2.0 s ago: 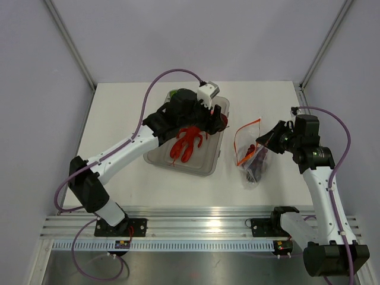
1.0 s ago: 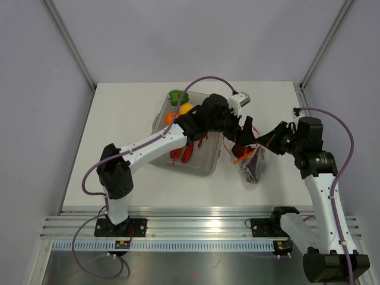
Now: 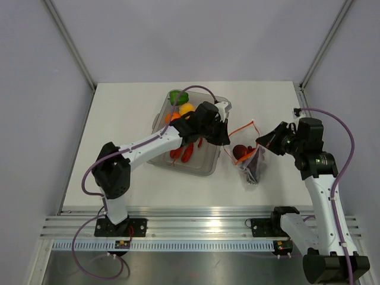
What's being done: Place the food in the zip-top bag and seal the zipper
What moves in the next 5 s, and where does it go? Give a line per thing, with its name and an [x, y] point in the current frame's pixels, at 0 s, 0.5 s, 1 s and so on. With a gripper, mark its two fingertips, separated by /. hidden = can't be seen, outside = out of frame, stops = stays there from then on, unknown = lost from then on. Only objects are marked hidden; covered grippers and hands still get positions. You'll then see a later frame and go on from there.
dark red round fruit: [240, 152] [242, 150] [239, 156] [244, 167] [248, 167] stops
yellow lemon with green leaf: [186, 110] [186, 110] [186, 110] [186, 110] [186, 111] [186, 112] [186, 112] hidden hidden hidden [207, 111]
bunch of purple grapes: [252, 156] [244, 165] [239, 160] [242, 158] stops
dark grey toy fish: [252, 171] [243, 174] [236, 173] [247, 179] stops
green bell pepper: [179, 98] [179, 98] [179, 98] [179, 98] hidden hidden hidden [179, 98] [179, 100] [181, 106] hidden
robot's left gripper: [229, 142]/[230, 143] [241, 135]/[241, 135] [238, 141]/[238, 141] [234, 135]/[241, 139] [190, 100]/[207, 103] [181, 110]/[198, 111] [180, 109]/[196, 108] [180, 110]/[195, 108] [181, 111]/[195, 109] [183, 119]/[197, 118] [192, 112]/[208, 113]
robot's right gripper: [257, 140]/[257, 140] [264, 132]/[264, 132] [264, 143]/[264, 143] [261, 147]/[261, 147] stops

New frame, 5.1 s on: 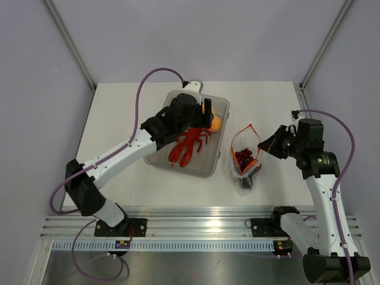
yellow lemon with green leaf: [207, 111] [238, 139] [238, 163] stops
peach: [213, 123] hidden hidden [213, 123] [213, 123] [213, 123] [210, 116] [220, 120] [240, 140] [244, 150] [242, 150]
robot's left gripper: [197, 114]/[212, 116] [227, 135]/[240, 143] [236, 139]/[251, 149] [211, 110]/[223, 113] [207, 114]/[224, 115] [205, 120]/[220, 120] [202, 120]/[217, 121] [208, 98]/[224, 104] [233, 131]/[247, 139] [235, 129]/[251, 139] [221, 132]/[228, 136]

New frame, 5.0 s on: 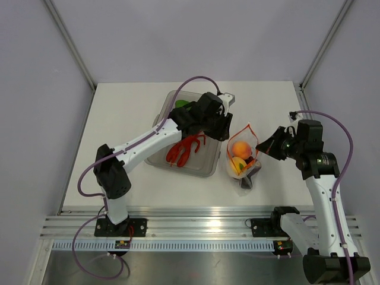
clear zip-top bag with orange zipper: [243, 158] [245, 154] [249, 154] [250, 155] [251, 157] [253, 160] [256, 162] stops
dark red round fruit: [252, 166] [254, 161] [257, 157] stops
yellow lemon with green leaf: [238, 165] [240, 164] [246, 164] [248, 164] [249, 164] [253, 170] [257, 174] stops
peach: [242, 150] [241, 150] [243, 148] [243, 148] [243, 147] [242, 154] [241, 160] stops
bunch of purple grapes: [244, 160] [245, 168] hidden hidden hidden hidden hidden hidden hidden hidden hidden
dark grey toy fish: [248, 179] [253, 175] [257, 173] [257, 173] [258, 173] hidden hidden hidden hidden hidden hidden
robot's left gripper: [222, 134]/[229, 137] [242, 142]/[244, 143] [216, 124]/[218, 124] [200, 117]/[202, 117] [202, 121]/[204, 121] [213, 127]/[218, 134] [226, 145]/[226, 154] [233, 143]/[232, 154] [235, 140]/[235, 149] [239, 145]/[239, 149] [239, 142]/[238, 147]
robot's right gripper: [257, 147]/[257, 147] [256, 133]/[256, 133] [249, 127]/[264, 132] [234, 130]/[254, 130] [242, 133]/[242, 133] [242, 148]/[242, 148] [245, 155]/[245, 155] stops

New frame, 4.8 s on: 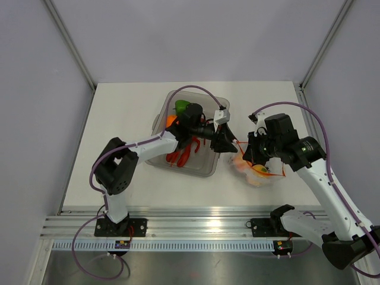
clear zip-top bag with orange zipper: [256, 163] [256, 163] [256, 163] [256, 163] [256, 163] [256, 163] [256, 163] [256, 163] [258, 167] [260, 172] [258, 174]
dark red round fruit: [258, 159] [258, 159] [258, 159] [258, 159] [258, 159] [258, 159] [258, 159] [257, 159] [261, 165] [265, 172] [265, 176]
yellow lemon with green leaf: [258, 174] [258, 174] [258, 174] [258, 174] [258, 174] [258, 174] [258, 174] [257, 174] [258, 179] [259, 186] [256, 188]
peach: [241, 162] [241, 162] [241, 162] [241, 162] [241, 162] [241, 162] [240, 159] [239, 158] [243, 160] [248, 164] [249, 164]
bunch of purple grapes: hidden hidden hidden hidden hidden hidden [242, 168] [242, 168] [243, 171] [244, 176] [243, 176]
robot's left gripper: [238, 143]/[238, 151] [238, 142]/[238, 148] [238, 145]/[238, 148] [236, 146]/[236, 146] [235, 147]/[235, 147] [233, 145]/[233, 145] [233, 144]/[233, 144] [233, 144]/[233, 144] [232, 141]/[232, 141] [217, 129]/[217, 129] [227, 126]/[226, 139]
robot's right gripper: [244, 158]/[244, 158] [244, 157]/[244, 157] [244, 157]/[244, 157] [244, 157]/[244, 157] [241, 156]/[246, 155] [236, 135]/[244, 131] [230, 140]/[237, 135] [231, 140]/[232, 139] [238, 143]/[238, 143] [254, 154]/[254, 154] [257, 155]/[257, 155]

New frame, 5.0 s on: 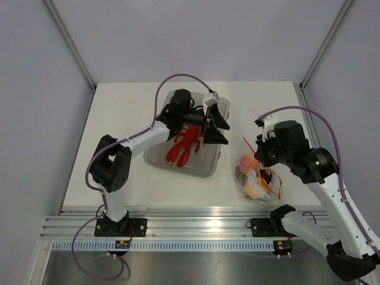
clear zip-top bag with orange zipper: [258, 174] [257, 174] [256, 175] [254, 174] [252, 172] [244, 157] [241, 144] [245, 134] [256, 133] [260, 147] [261, 155]
dark red round fruit: [265, 176] [264, 176] [263, 175] [261, 173] [259, 170] [252, 158] [248, 144] [253, 135] [263, 134] [268, 148] [270, 155]
yellow lemon with green leaf: [255, 188] [254, 188] [253, 187] [252, 186] [252, 183] [243, 167] [240, 151] [246, 144] [256, 141] [258, 156] [258, 164]
peach: [249, 164] [248, 164] [247, 164] [244, 162] [241, 161] [238, 147] [236, 133] [240, 124] [253, 120] [256, 135] [256, 142]
bunch of purple grapes: [243, 176] [242, 176] [242, 175] [239, 174] [237, 173] [232, 160] [230, 146] [234, 136] [246, 132] [250, 148] [252, 157]
dark grey toy fish: [254, 192] [254, 192] [252, 192] [252, 191] [252, 189] [247, 176] [244, 162] [248, 153] [258, 152] [264, 161] [267, 166]
robot's left gripper: [230, 129]/[228, 142] [241, 134]/[238, 149] [248, 144]/[245, 153] [249, 144]/[245, 155] [246, 150]/[246, 150] [240, 125]/[240, 125] [236, 111]/[236, 111] [238, 105]/[238, 105] [258, 92]/[259, 95] [217, 75]/[229, 81] [179, 98]/[196, 105]
robot's right gripper: [256, 155]/[256, 155] [255, 156]/[255, 156] [253, 155]/[253, 155] [250, 153]/[250, 153] [251, 153]/[251, 153] [253, 149]/[253, 149] [257, 152]/[257, 152] [261, 148]/[261, 148] [277, 143]/[277, 143] [253, 145]/[277, 144] [278, 124]/[303, 133]

